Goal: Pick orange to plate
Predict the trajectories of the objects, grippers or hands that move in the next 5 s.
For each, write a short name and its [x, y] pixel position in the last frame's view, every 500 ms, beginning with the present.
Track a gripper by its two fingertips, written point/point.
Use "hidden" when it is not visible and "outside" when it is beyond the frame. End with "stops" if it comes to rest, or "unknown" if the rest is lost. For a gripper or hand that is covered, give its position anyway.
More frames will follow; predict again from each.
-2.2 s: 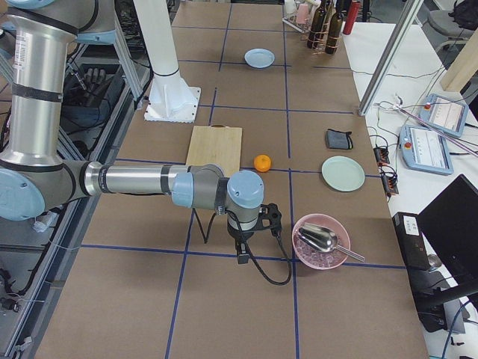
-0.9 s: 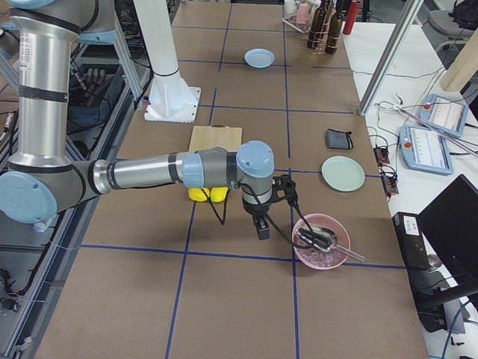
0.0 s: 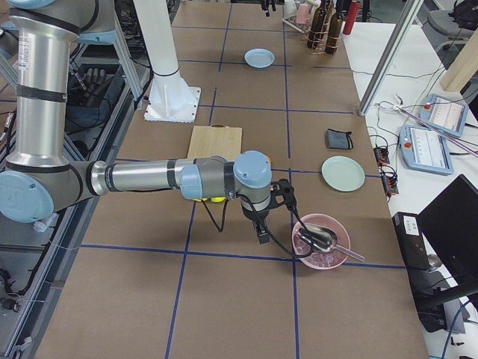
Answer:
light blue plate: [259, 58] [259, 58] [259, 58] [260, 58] [263, 60] [265, 73] [265, 90] [266, 102] [265, 105] stops
left gripper: [264, 243]/[264, 238] [264, 243]/[263, 238] [264, 244]/[263, 238] [264, 244]/[263, 239] [264, 244]/[263, 239] [264, 244]/[263, 239] [264, 244]/[263, 239] [264, 243]/[263, 238] [265, 242]/[265, 237] [267, 241]/[266, 236] [269, 233]/[268, 228]
right gripper: [267, 16]/[274, 11] [266, 29]/[271, 25] [264, 41]/[267, 39] [262, 52]/[265, 51] [264, 52]/[266, 51] [266, 64]/[267, 63] [267, 82]/[268, 80] [268, 89]/[270, 87] [269, 80]/[273, 76] [270, 71]/[276, 65] [270, 66]/[277, 60]

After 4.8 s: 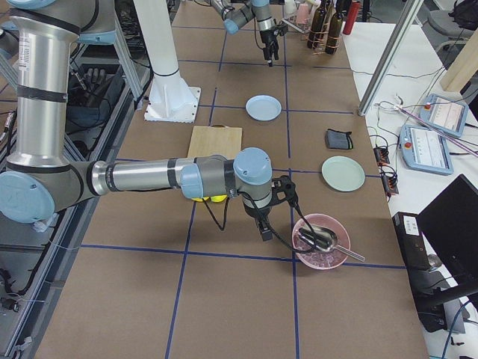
orange fruit: hidden hidden hidden [262, 163] [262, 163] [262, 163] [262, 163] [262, 163] [262, 163] [264, 140] [266, 114]
left gripper: [267, 240]/[267, 235] [271, 226]/[270, 221] [278, 213]/[276, 207] [283, 200]/[282, 194] [278, 183]/[276, 176] [274, 166]/[271, 158] [271, 165]/[268, 156] [268, 167]/[265, 158] [266, 170]/[263, 160] [266, 146]/[264, 137] [267, 121]/[266, 113]

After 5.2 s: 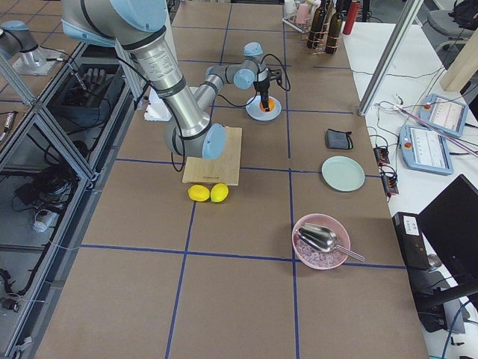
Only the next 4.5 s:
left gripper: [267, 111]/[267, 103] [271, 108]/[270, 100] [274, 104]/[273, 96] [277, 107]/[276, 99] [272, 162]/[271, 156] [266, 218]/[265, 212] [261, 261]/[260, 256] [255, 263]/[255, 258] [252, 265]/[252, 260] [251, 265]/[251, 260]

